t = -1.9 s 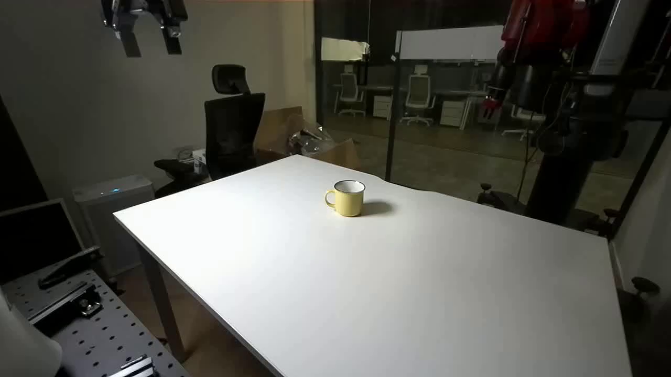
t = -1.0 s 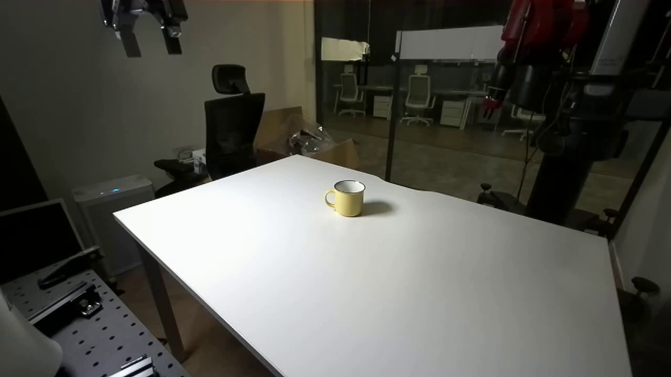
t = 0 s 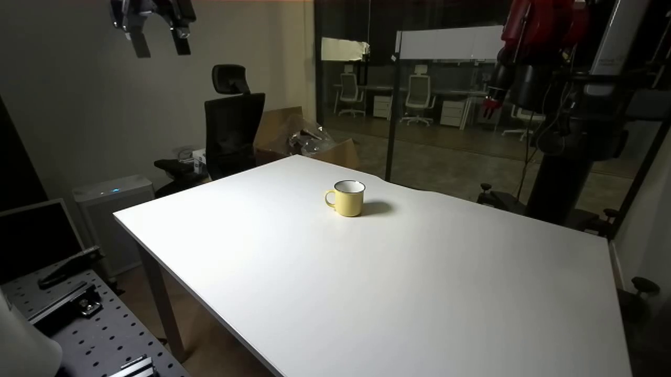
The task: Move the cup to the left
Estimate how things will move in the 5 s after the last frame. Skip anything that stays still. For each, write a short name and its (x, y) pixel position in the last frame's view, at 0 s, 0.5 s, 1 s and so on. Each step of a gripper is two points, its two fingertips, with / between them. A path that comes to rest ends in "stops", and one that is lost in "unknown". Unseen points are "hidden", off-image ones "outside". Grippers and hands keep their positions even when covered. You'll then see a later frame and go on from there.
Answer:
gripper: (185, 54)/(147, 56) (255, 95)/(220, 93) (263, 99)/(228, 95) (317, 120)/(292, 112) (336, 138)/(313, 129) (354, 158)/(338, 149) (364, 172)/(350, 162) (362, 191)/(346, 181) (368, 203)/(351, 194) (371, 200)/(354, 190) (375, 195)/(358, 185)

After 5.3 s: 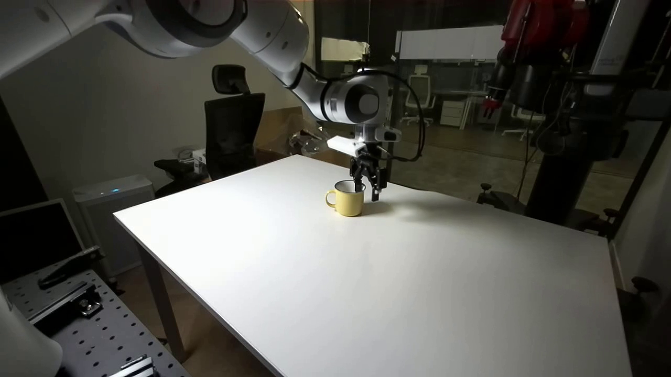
yellow mug: (347, 198) (349, 197) (350, 196) (351, 195) (349, 194) (344, 193) (321, 189) (303, 187) (299, 188) (297, 189) (294, 190)
gripper: (375, 199)/(359, 190) (369, 201)/(362, 197) (362, 200)/(361, 199) (362, 200)/(360, 199) (362, 199)/(360, 198) (357, 198)/(355, 197) (333, 192)/(331, 191) (315, 190)/(313, 189) (311, 196)/(307, 194) (313, 201)/(298, 197) (316, 200)/(296, 195)

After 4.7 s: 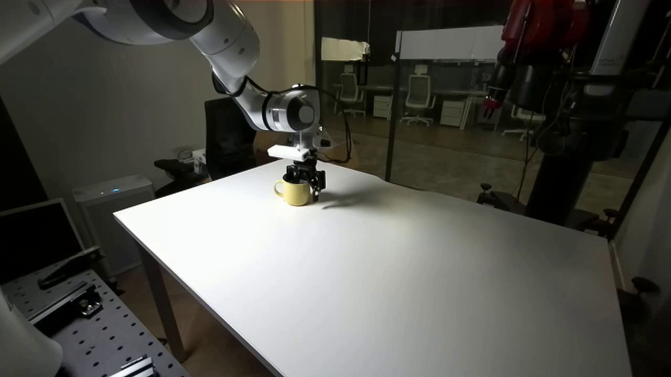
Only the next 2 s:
gripper: (315, 200)/(297, 195) (316, 200)/(296, 195) (316, 196)/(294, 192) (313, 167)/(291, 166) (311, 156)/(289, 155)

